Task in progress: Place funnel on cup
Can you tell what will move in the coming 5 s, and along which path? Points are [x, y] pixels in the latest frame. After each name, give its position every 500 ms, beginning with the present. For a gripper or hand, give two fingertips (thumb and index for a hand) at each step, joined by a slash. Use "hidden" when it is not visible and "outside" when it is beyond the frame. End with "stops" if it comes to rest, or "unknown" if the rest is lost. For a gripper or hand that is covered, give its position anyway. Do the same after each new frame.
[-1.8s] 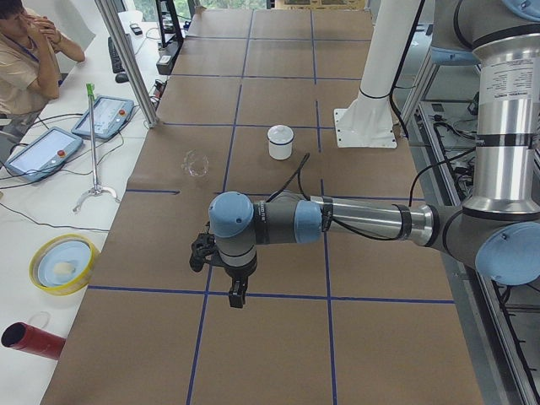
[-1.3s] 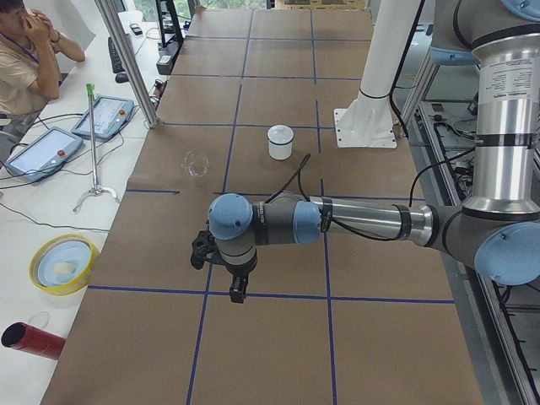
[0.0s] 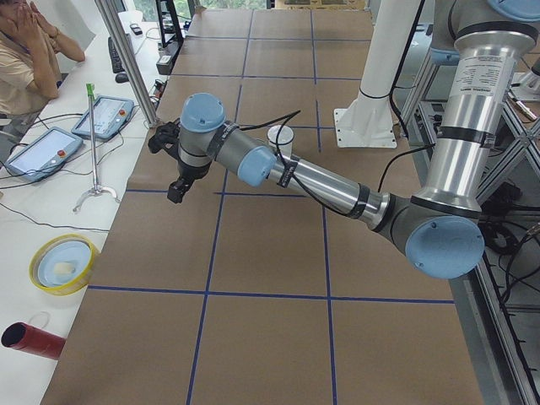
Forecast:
black gripper: [173, 202]/[181, 195] [211, 173]/[216, 167] [249, 145]/[251, 140] [278, 131]/[278, 126] [281, 133]/[281, 128] [283, 135]/[284, 130] [283, 135]/[284, 130] [283, 134]/[284, 131] [283, 132]/[284, 128] [283, 126]/[284, 123] [282, 142]/[283, 138]
human hand on the left: [17, 19]/[23, 3] [15, 22]/[19, 8] [14, 25]/[15, 12] [12, 21]/[17, 7] [12, 21]/[17, 7] [13, 21]/[17, 7] [12, 22]/[15, 8] [11, 24]/[12, 10] [12, 26]/[11, 13] [14, 30]/[13, 17] [22, 29]/[23, 16]

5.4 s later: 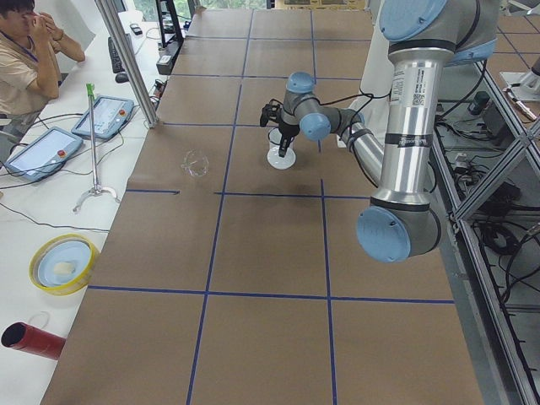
white round lid: [281, 158] [280, 172] [278, 182] stops
black gripper: [281, 157]/[282, 154] [280, 171]/[280, 168] [278, 182]/[279, 179] [278, 182]/[279, 178] [275, 178]/[277, 173] [269, 168]/[272, 163] [247, 160]/[251, 157] [225, 152]/[231, 151] [213, 152]/[219, 151] [206, 156]/[212, 155] [199, 161]/[204, 159]
human hand on the left: [30, 28]/[34, 16] [25, 26]/[26, 14] [22, 26]/[21, 13] [24, 28]/[26, 16] [25, 29]/[29, 17] [26, 29]/[31, 16] [27, 29]/[31, 16] [27, 29]/[31, 17] [24, 28]/[27, 16] [19, 27]/[21, 14] [14, 26]/[14, 13]
human hand on the right: [39, 24]/[36, 14] [36, 23]/[31, 13] [35, 22]/[28, 13] [36, 23]/[31, 14] [37, 23]/[32, 14] [37, 24]/[33, 14] [37, 24]/[33, 15] [37, 24]/[33, 15] [35, 22]/[30, 13] [32, 19]/[26, 9] [29, 16]/[21, 5]

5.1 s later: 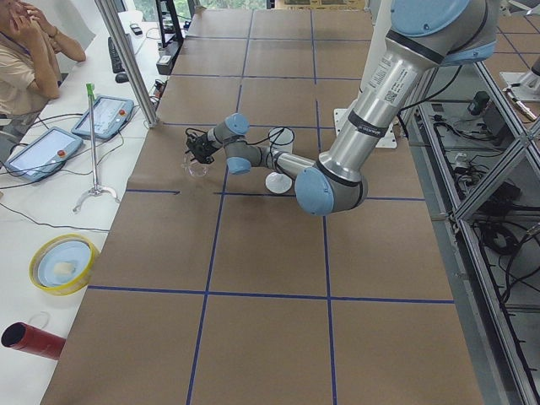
clear funnel: [196, 164] [192, 157] [200, 141] [217, 119] [234, 96] [249, 94] [263, 106] [277, 118] [279, 122] [280, 127] [280, 132]
black gripper: [197, 162]/[202, 160] [195, 155]/[199, 153] [201, 138]/[204, 136] [214, 113]/[218, 111] [228, 88]/[231, 85] [243, 86]/[245, 83] [258, 100]/[260, 97] [273, 113]/[275, 111] [276, 119]/[277, 116] [276, 124]/[277, 121] [275, 128]/[277, 126]
human hand on the left: [13, 26]/[13, 13] [13, 26]/[11, 13] [13, 26]/[11, 13] [13, 26]/[12, 13] [13, 27]/[12, 13] [17, 28]/[18, 15] [25, 30]/[26, 17] [33, 31]/[34, 18] [33, 31]/[35, 18] [31, 30]/[34, 18] [28, 30]/[34, 18]
human hand on the right: [29, 15]/[20, 4] [29, 16]/[21, 5] [29, 17]/[21, 6] [29, 17]/[22, 6] [29, 17]/[22, 7] [32, 18]/[25, 9] [36, 21]/[31, 12] [40, 23]/[37, 15] stops

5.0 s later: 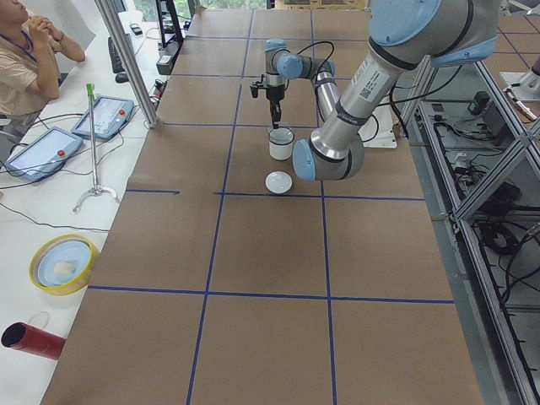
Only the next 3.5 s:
black gripper: [275, 128]/[277, 126] [272, 125]/[274, 121] [261, 129]/[263, 124] [226, 159]/[230, 153] [221, 228]/[230, 229] [231, 254]/[240, 256] [244, 276]/[253, 277] [257, 297]/[265, 298]
human hand on the left: [28, 30]/[34, 18] [27, 30]/[33, 17] [27, 30]/[33, 17] [26, 30]/[33, 17] [25, 30]/[32, 17] [21, 29]/[26, 16] [17, 27]/[20, 15] [13, 26]/[13, 14]
human hand on the right: [40, 27]/[36, 19] [40, 27]/[36, 19] [39, 27]/[35, 19] [39, 28]/[35, 19] [39, 28]/[35, 19] [37, 25]/[35, 15] [35, 22]/[34, 11] [33, 19]/[33, 6]

